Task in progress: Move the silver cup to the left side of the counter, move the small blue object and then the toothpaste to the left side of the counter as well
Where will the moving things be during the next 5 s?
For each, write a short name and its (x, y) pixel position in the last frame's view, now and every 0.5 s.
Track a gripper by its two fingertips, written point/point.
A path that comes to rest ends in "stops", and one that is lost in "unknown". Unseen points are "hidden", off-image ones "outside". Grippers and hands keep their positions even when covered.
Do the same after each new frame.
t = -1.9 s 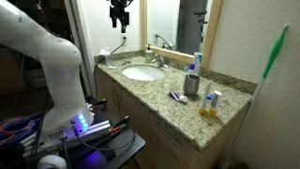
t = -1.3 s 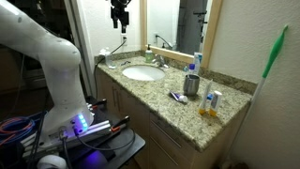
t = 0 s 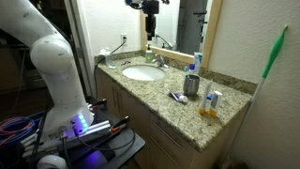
silver cup: (191, 85) (191, 85) (191, 85) (191, 85) (191, 85) (191, 85) (191, 85) (191, 85) (191, 85) (190, 81) (182, 71)
gripper: (150, 40)/(153, 37) (160, 44)/(164, 40) (179, 45)/(186, 40) (184, 53)/(191, 48) (189, 66)/(197, 60) (193, 71)/(201, 66) (193, 75)/(201, 70) (192, 79)/(200, 74) (195, 82)/(199, 79) (195, 79)/(196, 79) (189, 56)/(190, 56)

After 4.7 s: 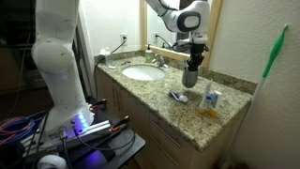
silver cup: (190, 78) (175, 66) (160, 53) (145, 42) (132, 40) (124, 38) (125, 41) (128, 45) (131, 52) (132, 52) (135, 54)
gripper: (194, 73)/(195, 73) (183, 43)/(184, 43) (168, 43)/(169, 42) (148, 38)/(148, 38) (130, 37)/(130, 37) (123, 35)/(123, 35) (125, 38)/(125, 37) (126, 42)/(126, 42) (131, 49)/(131, 48) (132, 49)/(132, 49) (134, 51)/(134, 51)

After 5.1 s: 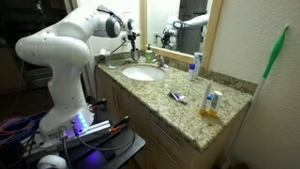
gripper: (134, 52)/(134, 52) (135, 54)/(135, 53) (135, 53)/(135, 53) (135, 49)/(134, 47) (132, 37)/(130, 33) (128, 22)/(129, 21) (130, 18)/(134, 17) (133, 25)/(136, 24) (136, 12)/(142, 15) (142, 7)/(152, 9) (149, 7)/(161, 8)

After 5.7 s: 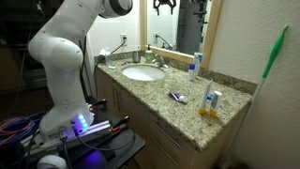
gripper: (159, 15)/(172, 14) (176, 17)/(189, 15) (195, 19)/(211, 17) (204, 26)/(221, 26) (208, 21)/(228, 20) (208, 12)/(231, 13) (206, 14)/(228, 17) (200, 41)/(214, 45) (217, 59)/(225, 59) (212, 63)/(219, 62) (206, 72)/(209, 69)

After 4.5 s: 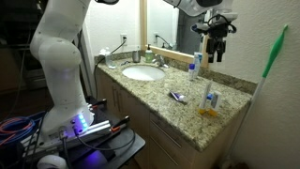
gripper: (212, 63)/(219, 62) (206, 71)/(209, 69) (202, 80)/(205, 77) (200, 86)/(207, 83) (203, 89)/(211, 86) (202, 89)/(211, 86) (199, 89)/(211, 87) (196, 89)/(208, 87) (193, 86)/(204, 83) (195, 87)/(208, 86) (194, 86)/(208, 86)

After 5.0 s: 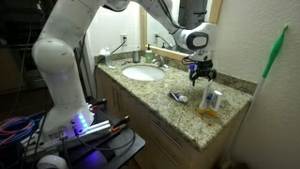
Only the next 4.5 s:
small blue container: (211, 98) (211, 98) (211, 98) (211, 98) (211, 98) (214, 92) (217, 82) (221, 72) (221, 65) (195, 54)
gripper: (194, 86)/(208, 86) (194, 85)/(208, 86) (194, 85)/(208, 86) (198, 89)/(213, 90) (206, 96)/(223, 99) (206, 98)/(219, 100) (208, 98)/(218, 100) (216, 78)/(227, 78) (216, 68)/(228, 67) (191, 56)/(199, 54)

